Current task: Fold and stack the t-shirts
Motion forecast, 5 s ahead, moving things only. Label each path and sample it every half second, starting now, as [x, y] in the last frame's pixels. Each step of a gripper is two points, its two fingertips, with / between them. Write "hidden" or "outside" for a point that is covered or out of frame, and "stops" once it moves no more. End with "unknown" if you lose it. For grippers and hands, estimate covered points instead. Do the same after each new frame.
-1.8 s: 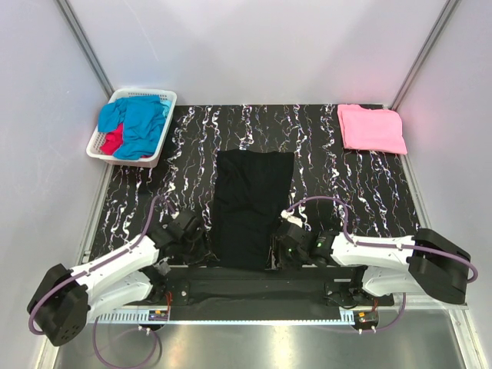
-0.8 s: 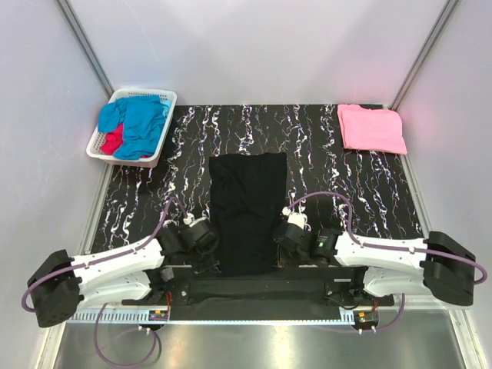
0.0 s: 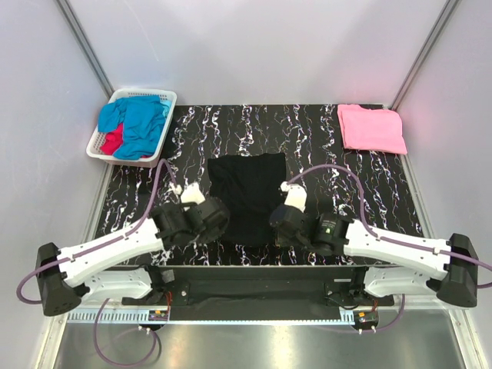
black t-shirt with blue star print: [247, 199] [248, 187] [248, 175] [248, 164] [248, 157] [252, 157] [252, 157] [251, 158] [240, 166] [232, 175] [231, 176]
left gripper: [224, 231]/[218, 237] [228, 187]/[219, 197] [222, 170]/[208, 184] [217, 153]/[196, 170] [219, 143]/[196, 161] [233, 147]/[212, 165] [246, 149]/[226, 166] [248, 158]/[228, 173] [240, 166]/[212, 182] [233, 178]/[201, 191] [230, 167]/[199, 181]
right gripper: [275, 237]/[280, 244] [276, 191]/[282, 199] [272, 169]/[280, 175] [269, 147]/[279, 152] [268, 141]/[280, 146] [276, 150]/[290, 156] [277, 150]/[292, 155] [280, 148]/[294, 152] [282, 168]/[297, 171] [272, 192]/[288, 193] [263, 174]/[277, 173]

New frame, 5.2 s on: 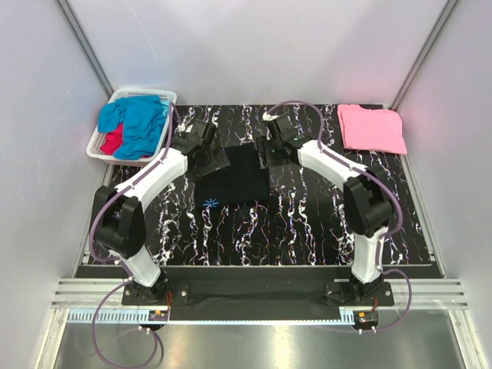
black t-shirt with blue star print: [231, 176] [231, 176] [231, 176] [231, 176] [231, 176] [231, 176] [244, 172] [273, 160] [302, 148] [331, 136] [352, 131]
left gripper: [228, 163]/[198, 178] [221, 169]/[192, 185] [222, 171]/[193, 186] [223, 172]/[194, 188] [223, 173]/[194, 188] [222, 172]/[194, 187] [220, 171]/[193, 186] [218, 171]/[193, 186] [216, 170]/[192, 186] [216, 172]/[192, 188] [217, 176]/[193, 191]
right gripper: [261, 168]/[274, 166] [271, 166]/[282, 168] [264, 166]/[276, 168] [259, 166]/[272, 168] [257, 169]/[271, 170] [258, 172]/[271, 173] [270, 167]/[280, 168] [291, 149]/[300, 151] [313, 130]/[319, 134] [339, 115]/[344, 119] [358, 109]/[363, 113]

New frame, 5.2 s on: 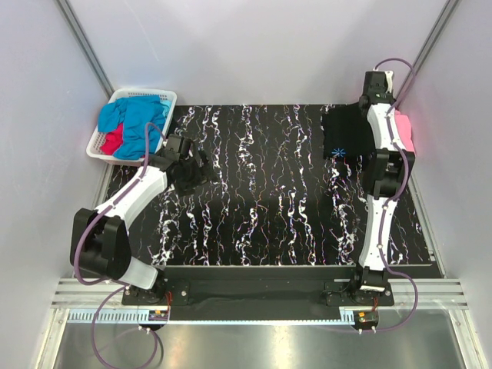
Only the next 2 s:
black t-shirt with blue star print: [358, 131] [375, 128] [383, 131] [378, 132] [379, 134]
right gripper: [363, 108]/[368, 111] [373, 99]/[379, 102] [377, 104]/[387, 108] [369, 110]/[381, 113] [317, 136]/[333, 138]

